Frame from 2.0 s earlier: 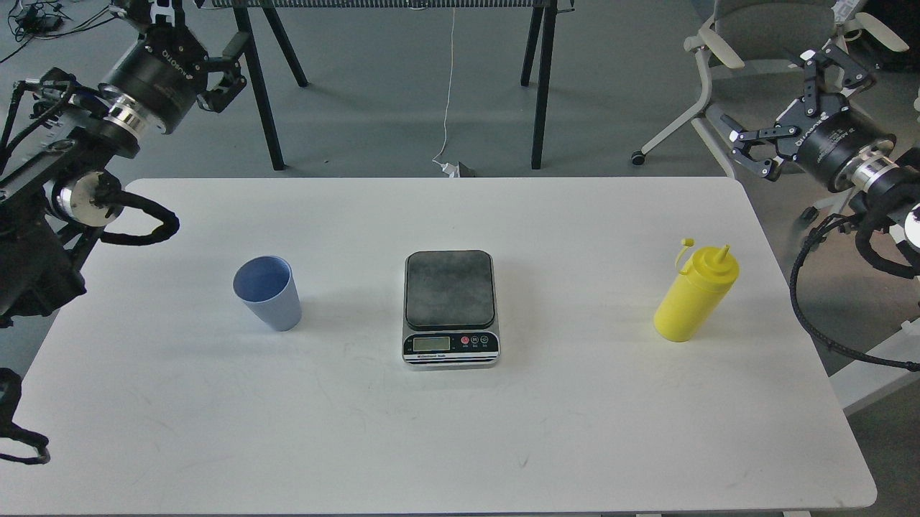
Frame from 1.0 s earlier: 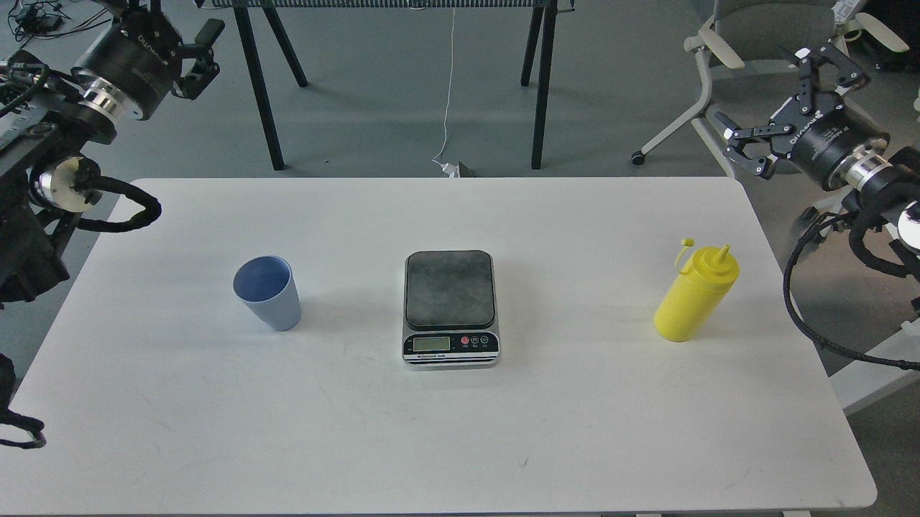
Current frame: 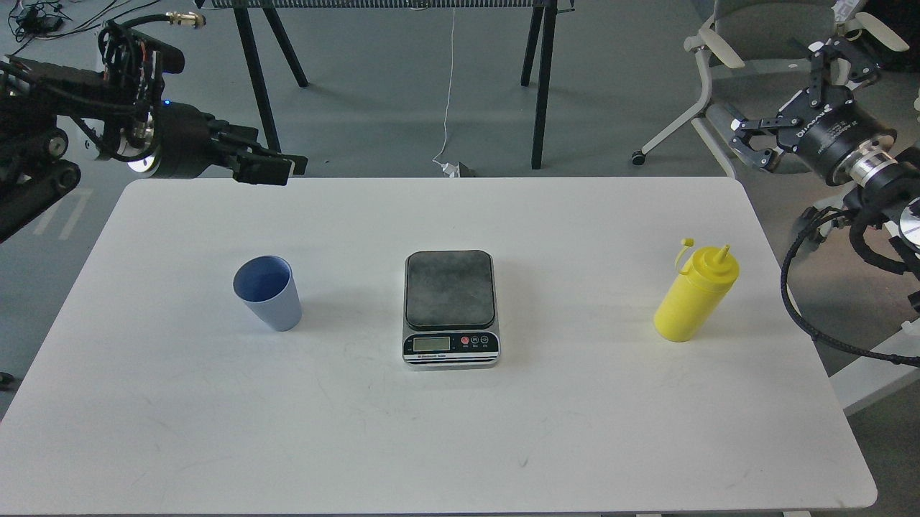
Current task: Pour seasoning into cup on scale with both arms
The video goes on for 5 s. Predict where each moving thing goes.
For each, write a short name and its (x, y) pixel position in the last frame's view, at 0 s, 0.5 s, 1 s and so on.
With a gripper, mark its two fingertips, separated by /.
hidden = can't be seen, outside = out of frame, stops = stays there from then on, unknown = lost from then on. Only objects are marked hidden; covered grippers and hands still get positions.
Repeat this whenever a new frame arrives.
blue plastic cup: (267, 293) (267, 293) (267, 293) (267, 293) (267, 293) (269, 293) (274, 285) (299, 268) (359, 265) (419, 263) (448, 263)
robot's left gripper: (305, 170)/(261, 142) (282, 243)/(241, 212) (282, 258)/(243, 233) (272, 282)/(235, 259) (274, 287)/(241, 266) (266, 290)/(251, 282) (261, 279)/(261, 279) (272, 230)/(272, 230) (423, 190)/(423, 190) (442, 242)/(442, 242) (440, 250)/(439, 249)
robot's right gripper: (793, 41)/(733, 99) (791, 43)/(732, 101) (797, 42)/(736, 101) (796, 46)/(737, 104) (797, 46)/(738, 105) (800, 46)/(739, 104) (800, 49)/(740, 107) (799, 53)/(740, 110) (836, 37)/(772, 97) (846, 38)/(782, 99) (847, 41)/(783, 101)

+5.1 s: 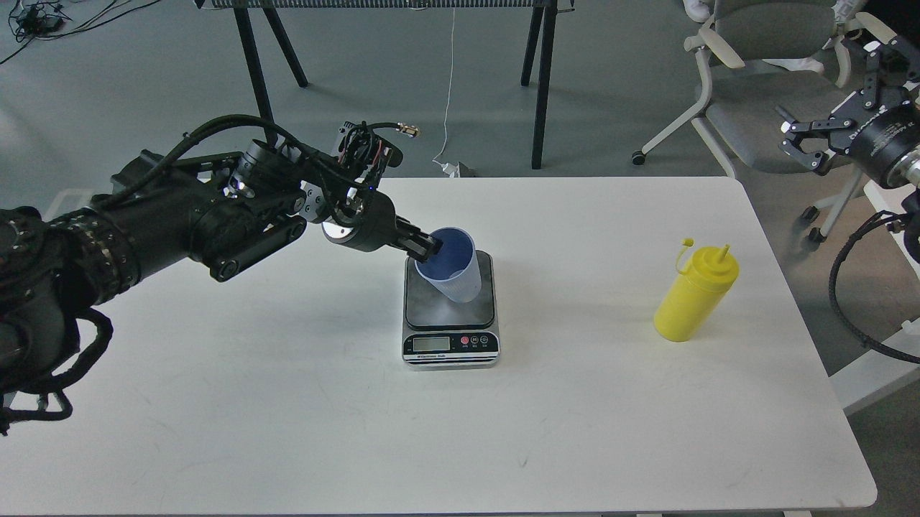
robot's left gripper: (438, 250)/(438, 250) (438, 250)/(434, 247) (441, 252)/(428, 242) (453, 235)/(417, 216) (410, 39)/(376, 69) outside outside/(221, 10) outside/(221, 25) outside/(217, 56) outside/(223, 59) (217, 4)/(223, 63)
robot's right gripper: (849, 41)/(784, 101) (848, 43)/(784, 103) (848, 43)/(784, 103) (846, 43)/(782, 103) (896, 28)/(826, 92) outside (869, 343)/(812, 380) (808, 319)/(757, 362) (775, 315)/(721, 353) (804, 279)/(746, 315) (758, 297)/(705, 329)

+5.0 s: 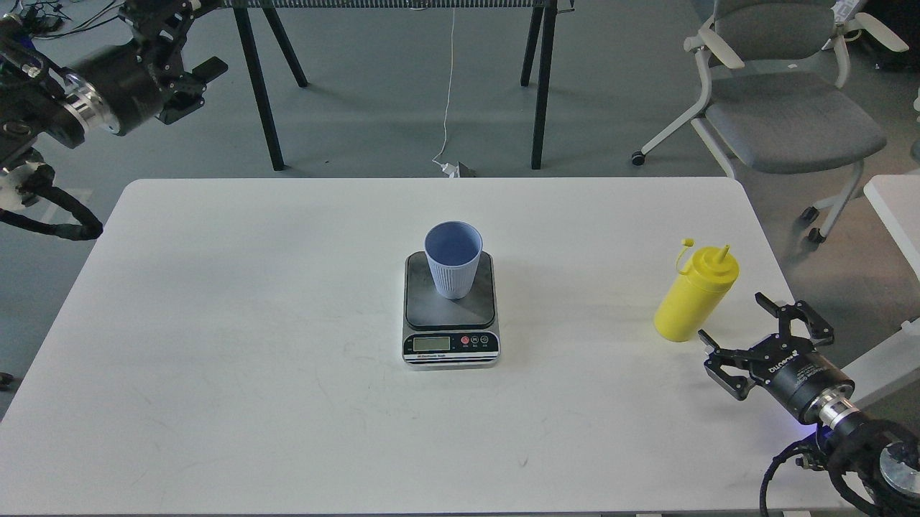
yellow squeeze bottle: (696, 293) (696, 293) (690, 290) (693, 288) (694, 283) (684, 240) (670, 134) (617, 75) (539, 104) (513, 114) (498, 123)
robot's right gripper: (761, 295)/(708, 328) (732, 297)/(681, 328) (717, 287)/(667, 318) (725, 272)/(674, 302) (695, 280)/(680, 289) (701, 269)/(690, 275) (708, 112)/(698, 123) (621, 52)/(620, 66) (538, 90)/(544, 100) (510, 104)/(519, 111) (495, 112)/(504, 119)

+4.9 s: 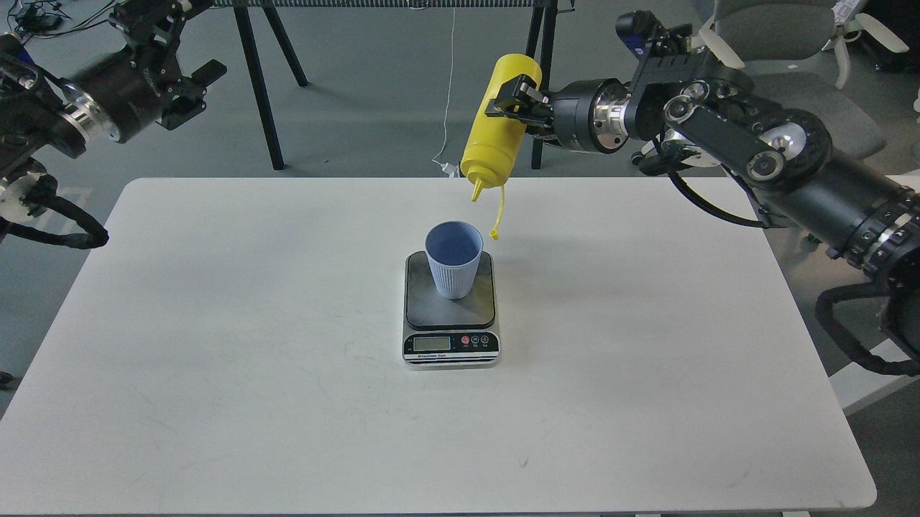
yellow squeeze bottle: (500, 122) (488, 129) (485, 132) (484, 132) (483, 120) (492, 43) (605, 71) (702, 158) (680, 211) (660, 239) (647, 251)
robot's left gripper: (208, 2)/(221, 64) outside/(222, 61) outside/(221, 59) outside/(221, 59) outside/(221, 59) outside/(214, 60) (213, 5)/(225, 66) (225, 16)/(235, 76) stops
robot's right gripper: (499, 110)/(507, 117) (485, 118)/(494, 125) (478, 123)/(487, 129) (480, 122)/(489, 128) (479, 114)/(489, 120) (490, 32)/(494, 45) outside (739, 156)/(726, 160) (676, 216)/(664, 219) (663, 240)/(651, 243) (653, 249)/(638, 253)

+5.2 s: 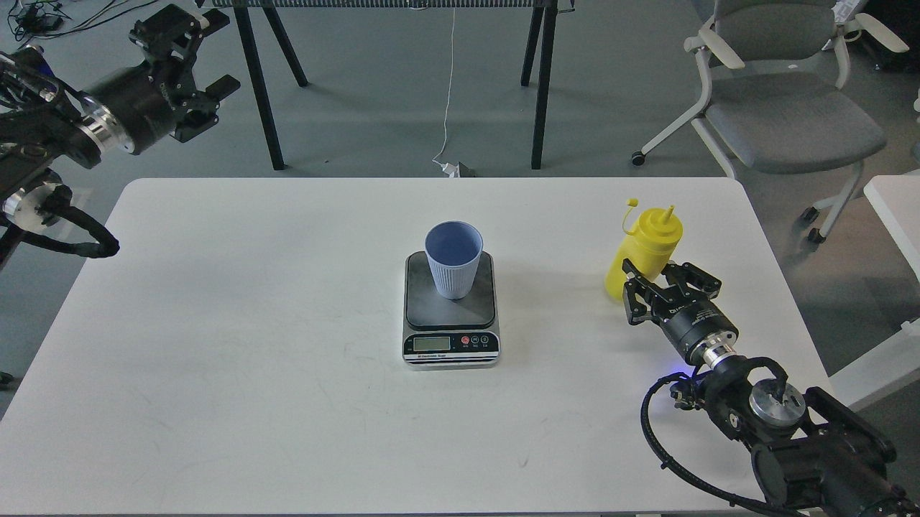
robot's left gripper: (226, 20)/(235, 79) (226, 19)/(235, 78) (227, 20)/(237, 79) (232, 21)/(242, 80) (267, 29)/(272, 85) (267, 29)/(274, 86) (289, 32)/(296, 89) (263, 42)/(278, 101) (243, 26)/(263, 86) outside/(261, 37) outside/(269, 59)
robot's right gripper: (650, 253)/(633, 258) (658, 259)/(627, 269) (676, 263)/(625, 278) (710, 248)/(657, 268) (701, 288)/(650, 310) (836, 305)/(779, 343) outside/(860, 193) (806, 72)/(749, 131) (759, 69)/(707, 126) (759, 71)/(707, 127) (769, 78)/(716, 132)

